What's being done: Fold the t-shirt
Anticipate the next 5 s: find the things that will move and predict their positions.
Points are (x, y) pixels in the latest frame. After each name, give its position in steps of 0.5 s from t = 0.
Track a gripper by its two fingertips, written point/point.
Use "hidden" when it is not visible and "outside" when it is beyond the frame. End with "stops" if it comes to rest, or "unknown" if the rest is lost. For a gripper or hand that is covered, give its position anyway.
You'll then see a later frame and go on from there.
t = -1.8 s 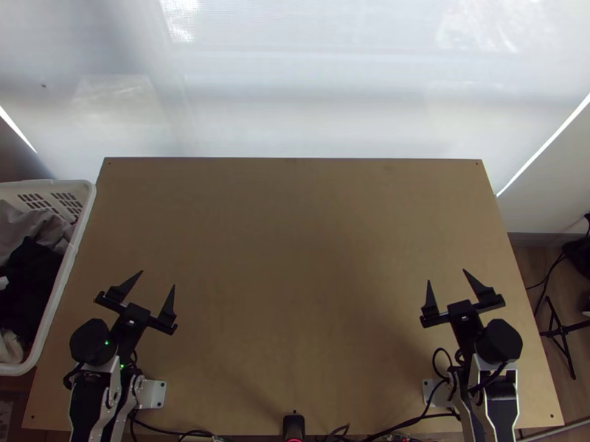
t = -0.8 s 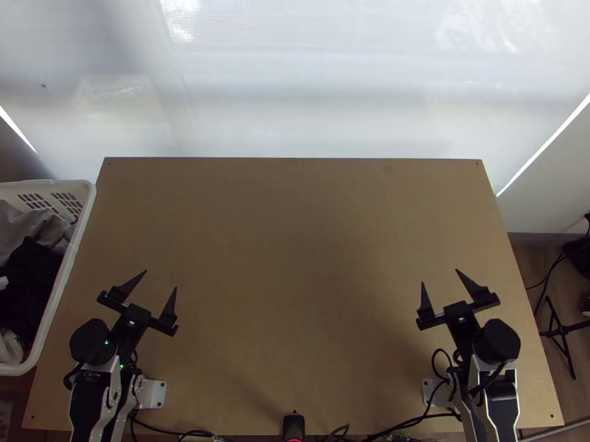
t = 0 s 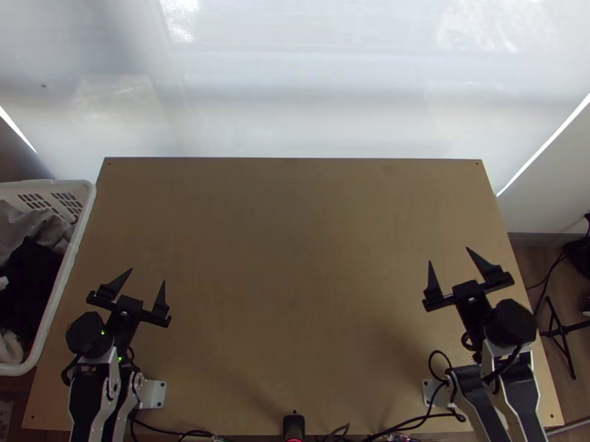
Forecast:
black t-shirt: (25, 285) (25, 285) (25, 285) (25, 285) (25, 285) (25, 285) (25, 285) (25, 285) (26, 273) (25, 265) (53, 250)
robot's left gripper: (134, 270)/(167, 283) (103, 231)/(141, 231) (36, 220)/(74, 206) outside/(14, 235) outside/(7, 262) (2, 286)/(27, 269) (18, 281)/(25, 277) outside outside outside outside
robot's right gripper: (426, 262)/(465, 246) (442, 205)/(487, 197) (445, 204)/(490, 199) (440, 200)/(484, 193) (438, 204)/(482, 196) (439, 215)/(483, 205) (444, 223)/(488, 213) (443, 227)/(487, 216) (448, 218)/(494, 208) (455, 222)/(503, 213) (461, 229)/(510, 221)

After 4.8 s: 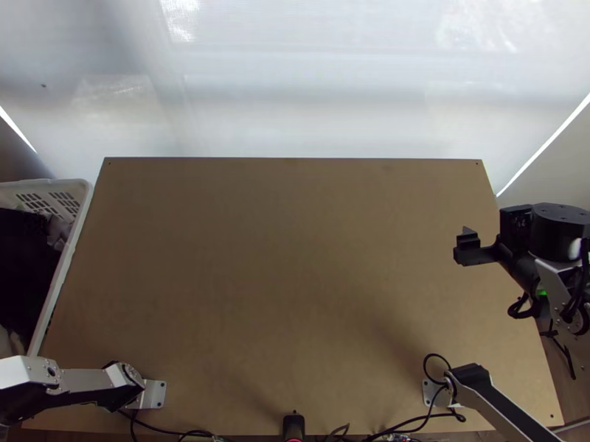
black t-shirt: (20, 267) (102, 223) (179, 208) (235, 233) (260, 255) stops
robot's left gripper: outside outside (209, 75)/(209, 75) (350, 152)/(350, 152) (404, 217)/(413, 227) (374, 201)/(403, 238) (371, 244)/(391, 284) (319, 209)/(344, 243) (186, 190)/(220, 209) (132, 227)/(168, 239) (134, 239)/(169, 251)
robot's right gripper: (458, 227)/(506, 218) (465, 231)/(515, 224) (472, 232)/(522, 225) (477, 235)/(528, 230) (478, 240)/(528, 236) (471, 240)/(520, 235) (468, 243)/(516, 237) (441, 243)/(486, 230) (342, 274)/(367, 243) (278, 299)/(296, 266) (268, 311)/(284, 281)

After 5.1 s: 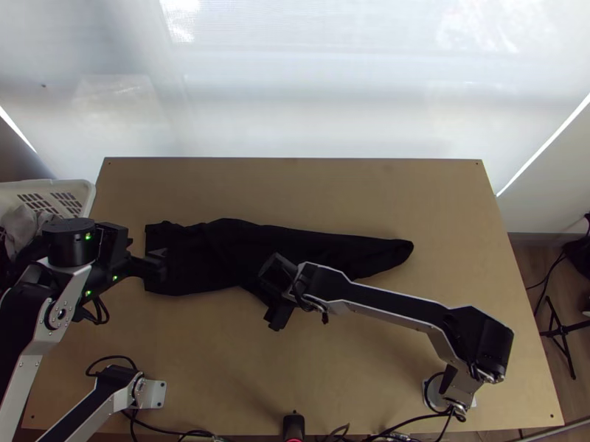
black t-shirt: (264, 258) (264, 258) (264, 257) (276, 245) (288, 233) (303, 227) (319, 222) (317, 226) (308, 235) stops
robot's left gripper: (134, 242)/(169, 253) (134, 244)/(169, 255) (134, 245)/(169, 256) (139, 241)/(174, 252) (152, 231)/(185, 243) (167, 223)/(198, 237) (174, 215)/(204, 230) (193, 198)/(221, 212) (217, 191)/(242, 202) (227, 191)/(249, 199) (241, 198)/(245, 199)
robot's right gripper: (268, 312)/(284, 282) (274, 301)/(279, 291) (278, 290)/(278, 289) (288, 233)/(288, 232) (341, 154)/(342, 153) (398, 128)/(399, 128) (410, 151)/(410, 150) (418, 186)/(418, 186) (417, 224)/(418, 223) (417, 229)/(418, 229) (419, 228)/(420, 228)

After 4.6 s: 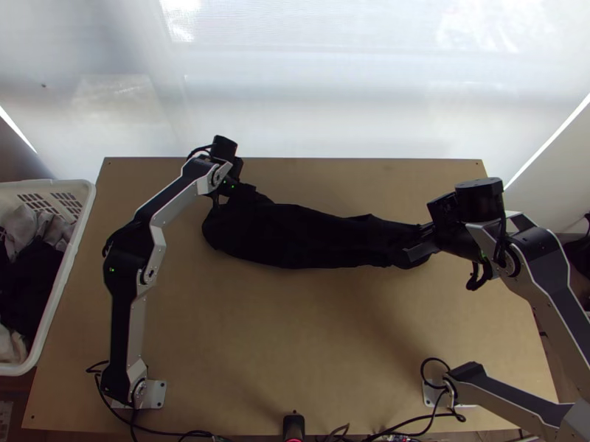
black t-shirt: (306, 236) (308, 234) (301, 197) (274, 147) (259, 141) (257, 175) (258, 217) (269, 251) (272, 266) (273, 271) (273, 272)
robot's left gripper: (230, 192)/(250, 199) (241, 198)/(242, 198) (198, 134)/(198, 134) (101, 59)/(101, 59) (20, 35)/(20, 35) outside outside (157, 159)/(157, 159) (220, 172)/(220, 172) (258, 175)/(258, 175) (249, 173)/(272, 181)
robot's right gripper: (417, 229)/(418, 229) (420, 227)/(420, 227) (429, 191)/(429, 191) (452, 116)/(453, 115) (494, 81)/(495, 81) (534, 95)/(535, 95) (504, 158)/(505, 157) (407, 194)/(408, 194) (401, 226)/(401, 226) (407, 258)/(407, 258) (396, 260)/(426, 241)

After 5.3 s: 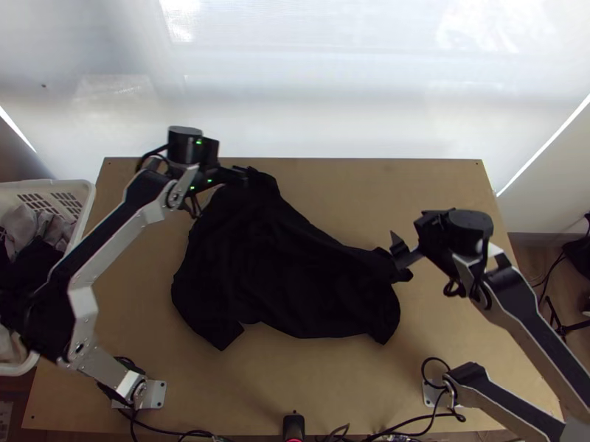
black t-shirt: (273, 272) (273, 272) (273, 272) (273, 272) (273, 272) (273, 271) (270, 266) (264, 259) (251, 262) stops
robot's left gripper: (218, 165)/(247, 174) (191, 212)/(221, 223) (197, 260)/(223, 274) (202, 281)/(227, 296) (217, 292)/(218, 293) (213, 284)/(213, 284) (204, 271)/(204, 271) (173, 209)/(173, 209) (163, 188)/(166, 188) (163, 204)/(192, 211) (173, 247)/(200, 259)
robot's right gripper: (387, 233)/(420, 211) (356, 220)/(385, 199) (352, 225)/(379, 205) (353, 251)/(378, 230) (355, 260)/(380, 239) (357, 262)/(381, 241) (364, 275)/(366, 273) (348, 300)/(349, 300) (328, 335)/(335, 315) (306, 255)/(325, 232) (295, 203)/(315, 189)

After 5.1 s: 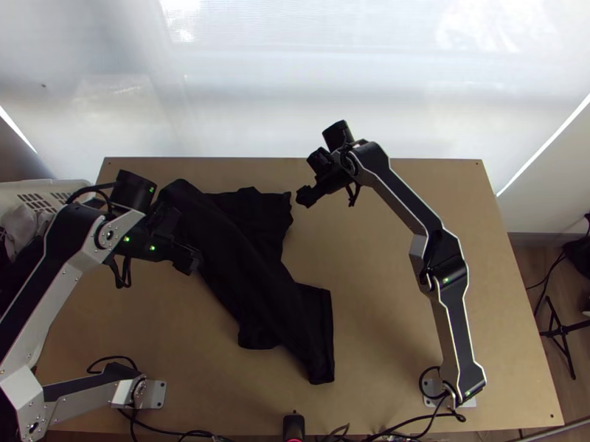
black t-shirt: (252, 264) (252, 264) (252, 264) (252, 264) (252, 264) (256, 262) (265, 260) (273, 261) stops
robot's left gripper: (176, 251)/(203, 264) (191, 262)/(216, 279) (197, 268)/(221, 286) (199, 271)/(222, 289) (199, 275)/(222, 295) (220, 290)/(238, 316) (258, 291)/(273, 321) (303, 302)/(314, 335) (320, 287)/(332, 318) (318, 276)/(330, 305) (318, 292)/(324, 305)
robot's right gripper: (294, 202)/(314, 188) (276, 203)/(296, 189) (277, 211)/(295, 199) (281, 210)/(287, 206) (284, 210)/(284, 210) (313, 199)/(313, 199) (356, 197)/(356, 197) (363, 199)/(363, 199) (367, 199)/(367, 198) stops

